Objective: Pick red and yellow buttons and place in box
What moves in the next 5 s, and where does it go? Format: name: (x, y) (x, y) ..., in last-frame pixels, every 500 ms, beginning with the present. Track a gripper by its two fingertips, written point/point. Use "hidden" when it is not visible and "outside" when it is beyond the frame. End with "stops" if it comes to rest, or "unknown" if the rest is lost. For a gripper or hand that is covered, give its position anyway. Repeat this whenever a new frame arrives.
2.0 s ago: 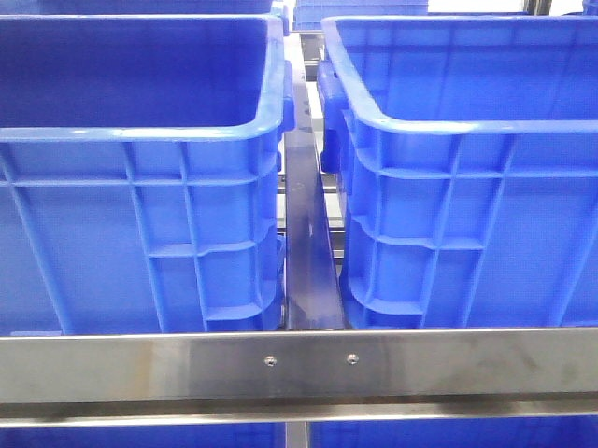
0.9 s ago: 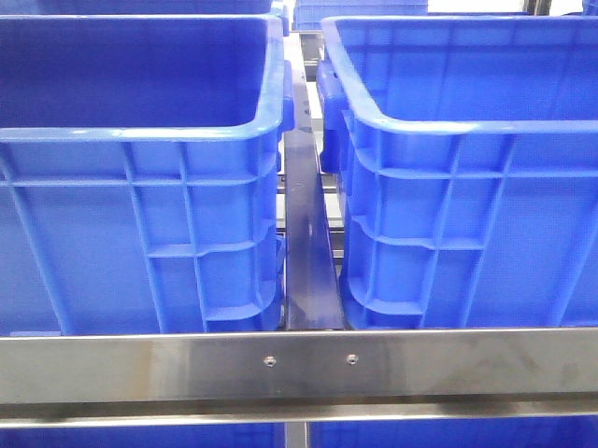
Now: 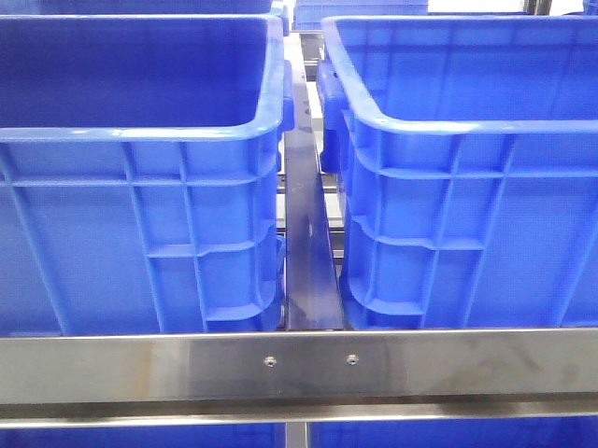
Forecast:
yellow push button: hidden hidden hidden hidden hidden (68, 60) (190, 34) (288, 13) stops
left gripper: outside outside outside (5, 198)/(44, 184) (11, 175)/(47, 161) (51, 81)/(88, 67) (175, 44)/(212, 31) (274, 15)/(310, 2) stops

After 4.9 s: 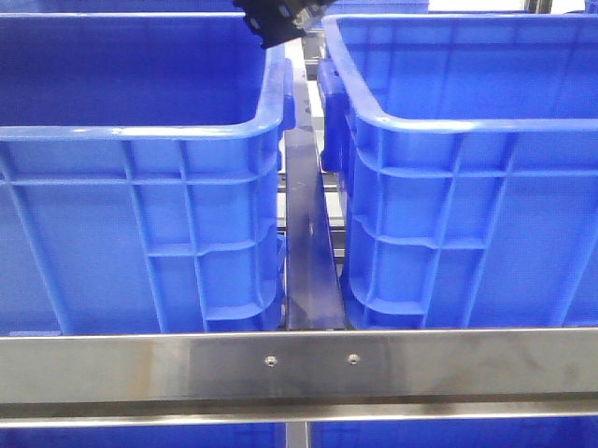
yellow push button: (288, 13) (288, 13) (288, 13) (287, 15) (319, 21) (400, 33) (481, 45) (479, 105) (477, 132) (482, 142) hidden
left gripper: (274, 15)/(309, 2) (274, 15)/(309, 2) (274, 15)/(309, 2) (273, 16)/(309, 3) (270, 19)/(317, 3) (262, 23)/(335, 2) (255, 27)/(353, 0) stops
right gripper: outside outside (386, 12)/(391, 0) (346, 5)/(351, 0) (348, 2)/(356, 1) (411, 7)/(427, 4) (475, 11)/(499, 7) (467, 76)/(495, 73) (463, 105)/(492, 101) (461, 108)/(497, 105) (468, 95)/(505, 93)

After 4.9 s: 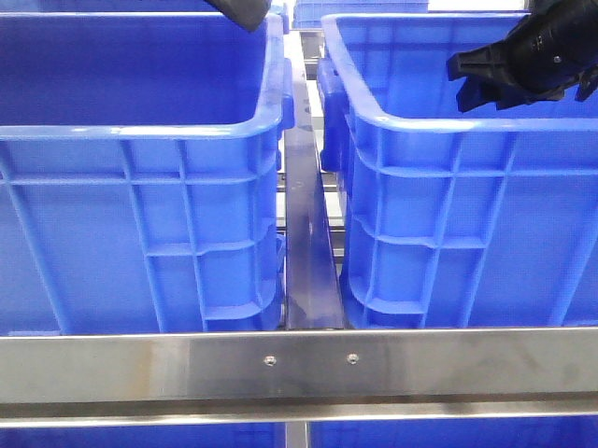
red push button: hidden hidden hidden hidden hidden hidden (107, 131) (169, 79) (259, 44) (290, 43) (290, 43)
left gripper: (254, 26)/(352, 0) (255, 24)/(353, 0) (150, 43)/(248, 22) (46, 62)/(143, 44) (30, 119)/(119, 101) (75, 201)/(149, 182) (85, 165)/(127, 152) (144, 84)/(191, 74) (236, 43)/(289, 36) (269, 41)/(323, 34) (269, 41)/(323, 34)
right gripper: (461, 108)/(500, 106) (496, 42)/(525, 39) outside outside outside outside outside (571, 39)/(569, 17) (560, 39)/(558, 17) outside outside

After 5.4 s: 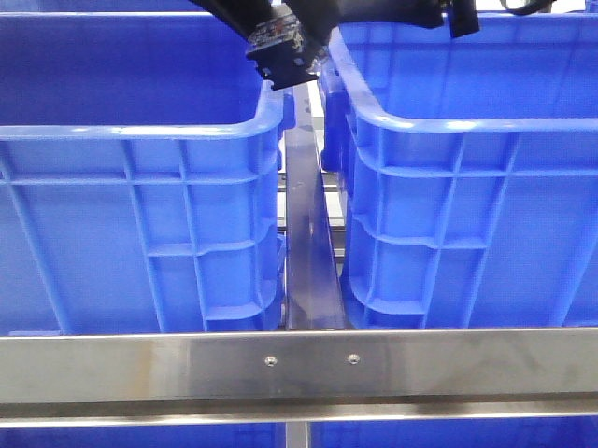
red push button: (290, 43) (299, 42) (308, 40) (318, 39) (440, 70) (562, 100) (577, 117) (564, 131) hidden hidden hidden
left gripper: (269, 41)/(323, 34) (262, 45)/(333, 30) (254, 49)/(343, 27) (247, 53)/(353, 24) (245, 56)/(353, 28) (242, 58)/(352, 31) (242, 59)/(352, 32) (242, 59)/(352, 32) (242, 59)/(352, 32) (250, 52)/(330, 32) (264, 41)/(303, 31)
right gripper: (313, 15)/(316, 0) (320, 14)/(323, 0) (327, 14)/(330, 0) (335, 13)/(336, 0) (441, 39)/(454, 31) (547, 66)/(573, 63) (559, 85)/(588, 83) (548, 103)/(577, 101) (548, 99)/(585, 98) (562, 57)/(596, 55) outside

